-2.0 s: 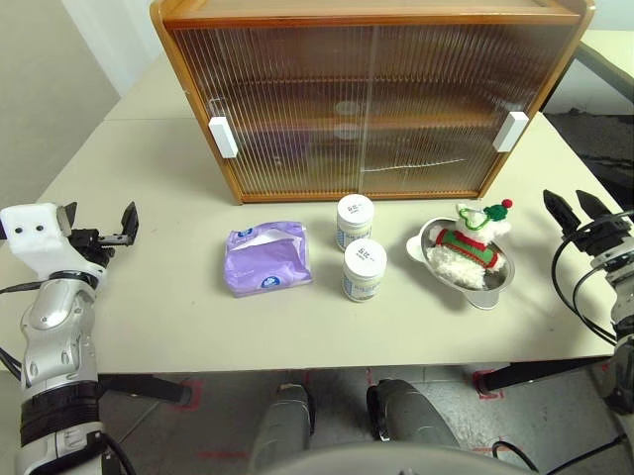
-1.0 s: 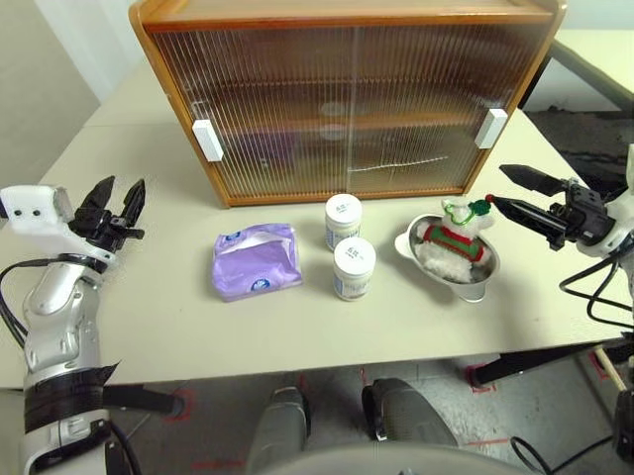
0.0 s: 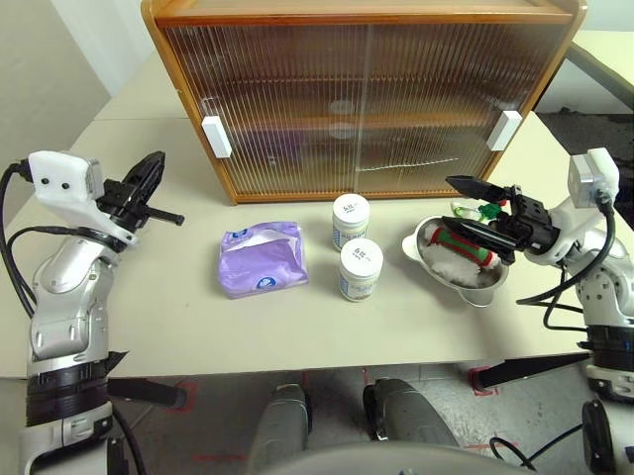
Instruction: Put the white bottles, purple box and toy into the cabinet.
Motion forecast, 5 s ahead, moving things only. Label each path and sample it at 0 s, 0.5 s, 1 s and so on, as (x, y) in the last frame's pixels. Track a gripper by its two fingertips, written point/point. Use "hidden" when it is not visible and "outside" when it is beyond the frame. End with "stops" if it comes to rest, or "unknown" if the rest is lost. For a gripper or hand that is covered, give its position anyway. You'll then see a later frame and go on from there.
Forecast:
ribbed glass sliding door: (281, 106) (284, 105) (285, 105) (285, 105) (314, 104) (349, 103) (377, 102) (398, 100) (413, 100) stops
ribbed glass sliding door with scratch: (443, 102) (447, 102) (447, 102) (447, 102) (446, 102) (446, 103) (432, 101) (417, 99) (423, 99) stops
purple tissue pack: (263, 259) (266, 258) (266, 257) (266, 257) (267, 256) (269, 254) (263, 258) (255, 262) (256, 262) (257, 260) (244, 243)
left gripper: (160, 151)/(164, 153) (173, 139)/(177, 141) (189, 143)/(194, 145) (206, 141)/(210, 142) (238, 136)/(241, 138) (269, 130)/(273, 133) (295, 129)/(299, 132) (312, 130)/(316, 133) (223, 175)/(253, 191) (206, 243)/(239, 251) (216, 239)/(224, 239)
right gripper: (441, 218)/(446, 178) (426, 218)/(429, 176) (420, 221)/(423, 178) (421, 220)/(424, 177) (421, 220)/(425, 177) (422, 221)/(426, 177) (426, 227)/(431, 181) (431, 232)/(438, 184) (422, 235)/(422, 187) (412, 242)/(408, 191) (409, 245)/(405, 194)

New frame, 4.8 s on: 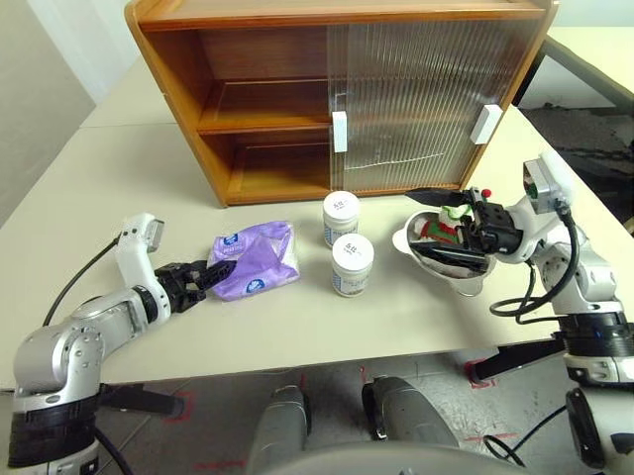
purple tissue pack: (254, 260) (231, 218) (251, 134) (249, 86) (252, 82) (258, 90) (266, 89) (260, 80) (258, 81) (255, 81) (252, 82)
left gripper: (228, 260)/(237, 261) (198, 207)/(204, 207) (212, 128)/(220, 129) (209, 81)/(216, 82) (203, 66)/(228, 56) (203, 104)/(241, 91) (233, 121)/(248, 125) (242, 101)/(247, 102) (258, 157)/(279, 174) (280, 202)/(309, 229) (311, 219)/(334, 246)

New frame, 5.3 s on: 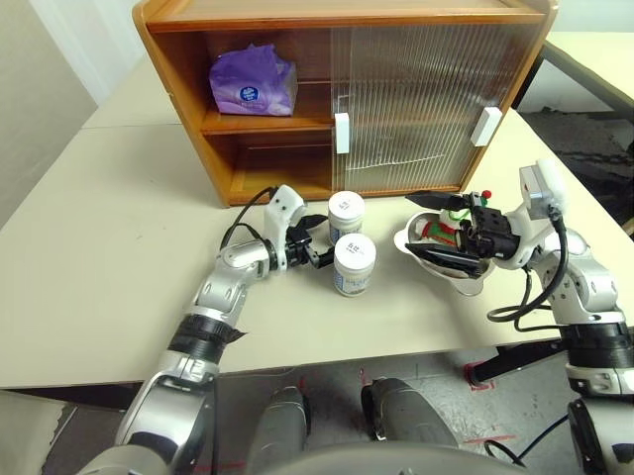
ribbed glass sliding door with scratch: (425, 100) (425, 100) (425, 100) (424, 100) (422, 100) (416, 99) (412, 99) (413, 99) (416, 100) (419, 100) (422, 101)
white bottle: (346, 220) (346, 220) (315, 202) (276, 180) (267, 166) (267, 163) (267, 159) (269, 157) (277, 160) (280, 160) (284, 159)
left gripper: (328, 217)/(350, 244) (342, 219)/(357, 238) (309, 204)/(331, 218) (267, 185)/(299, 196) (258, 175)/(287, 179) (257, 171)/(288, 174) (253, 169)/(288, 172) (256, 171)/(285, 174) (271, 178)/(276, 179) (264, 175)/(269, 176) (264, 172)/(269, 173)

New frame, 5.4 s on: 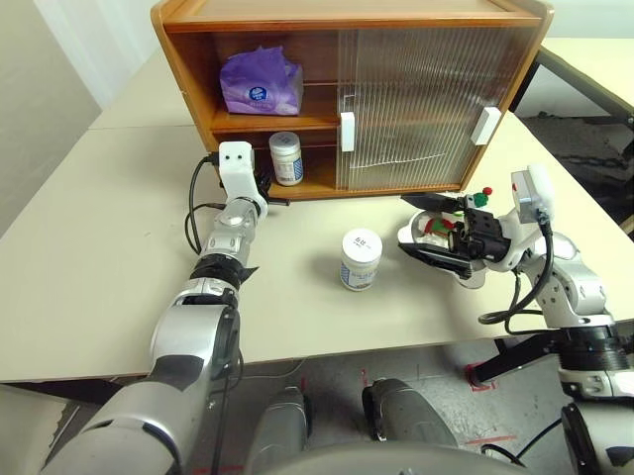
ribbed glass sliding door: (419, 101) (421, 102) (417, 101) (414, 101) (406, 100) (410, 101) (411, 100) (409, 100) stops
ribbed glass sliding door with scratch: (425, 101) (427, 102) (424, 101) (421, 101) (413, 100) (416, 101) (420, 99) (418, 99) stops
purple tissue pack: (261, 82) (263, 82) (258, 83) (254, 83) (246, 85) (250, 85) (250, 85) (248, 86) stops
white bottle: (286, 158) (297, 157) (302, 156) stops
white bottle: (361, 259) (362, 260) (360, 260) (358, 260) (353, 261) (355, 261) (356, 263) (355, 264) (334, 245) (285, 202) (262, 175)
left gripper: (263, 170)/(268, 171) (276, 165)/(281, 166) (282, 165)/(287, 166) (292, 165)/(297, 166) (296, 168)/(306, 172) (275, 220)/(302, 242) (332, 253)/(346, 292) (355, 257)/(369, 297) (334, 241)/(350, 268) (278, 202)/(305, 215) (251, 181)/(281, 184)

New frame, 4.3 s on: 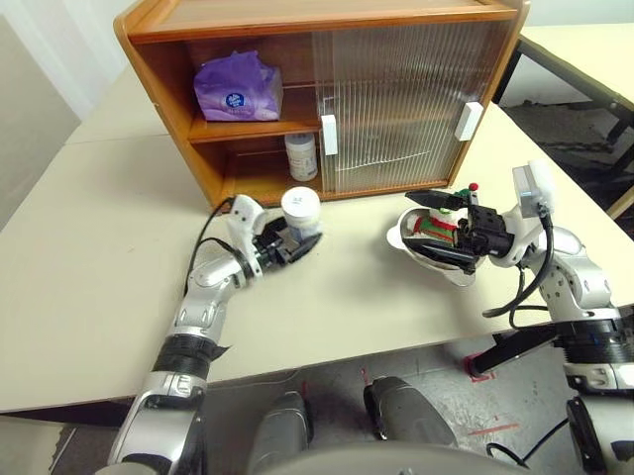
ribbed glass sliding door: (399, 101) (406, 101) (405, 100) (406, 100) (407, 100) (406, 100) (411, 101) (414, 101) (414, 101) (393, 103) (370, 105)
ribbed glass sliding door with scratch: (408, 100) (416, 100) (413, 99) (414, 99) (414, 99) (413, 99) (418, 100) (421, 100) (421, 100) (405, 101) (399, 102)
purple tissue pack: (238, 88) (245, 87) (245, 87) (246, 86) (246, 86) (245, 87) (251, 86) (254, 86) (254, 86) (240, 89) (236, 91)
white bottle: (302, 218) (260, 178) (265, 169) (266, 165) (264, 164) (262, 164) (266, 163) (269, 163) (268, 163) (258, 166) (254, 167)
left gripper: (297, 214)/(322, 234) (250, 184)/(279, 188) (254, 176)/(282, 179) (256, 173)/(285, 175) (250, 171)/(286, 172) (246, 171)/(285, 173) (264, 179)/(293, 182) (327, 166)/(338, 169) (368, 142)/(371, 144) (346, 131)/(350, 133) (324, 130)/(328, 132)

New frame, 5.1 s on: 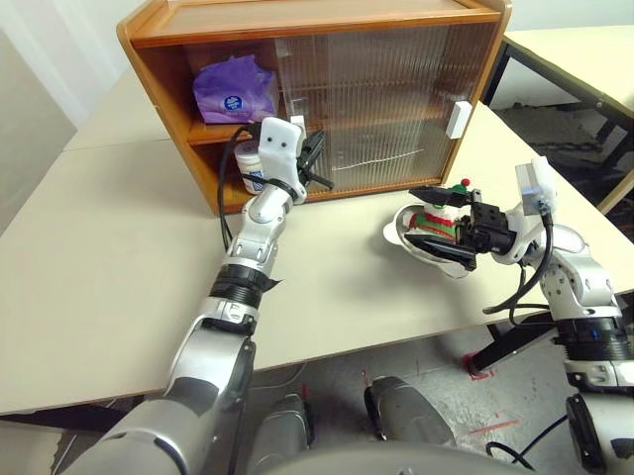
ribbed glass sliding door: (365, 106) (309, 111) (277, 114) (248, 118) (257, 114) (265, 111) (261, 113) stops
ribbed glass sliding door with scratch: (398, 102) (392, 103) (392, 102) (390, 103) (408, 101) (421, 101) (419, 100) (416, 100) (400, 102) (382, 103) (357, 105)
purple tissue pack: (236, 91) (234, 94) (228, 93) (223, 94) (236, 89) (245, 87) (241, 87) stops
white bottle: hidden (296, 158) (295, 158) (292, 158) (303, 156) (309, 155) (306, 155) stops
left gripper: (320, 131)/(324, 133) (265, 136)/(269, 138) (234, 141)/(239, 143) (207, 145)/(212, 147) (224, 151)/(245, 163) (237, 193)/(267, 226) (236, 216)/(264, 252) (236, 221)/(265, 257) (236, 224)/(265, 259) (237, 226)/(266, 261) (243, 231)/(269, 270)
right gripper: (404, 236)/(408, 191) (405, 236)/(409, 192) (405, 236)/(409, 191) (404, 236)/(408, 191) (410, 222)/(414, 185) (444, 178)/(448, 165) (477, 154)/(480, 150) (489, 126)/(492, 122) (470, 124)/(472, 120) (450, 121)/(452, 117) (421, 125)/(423, 121)

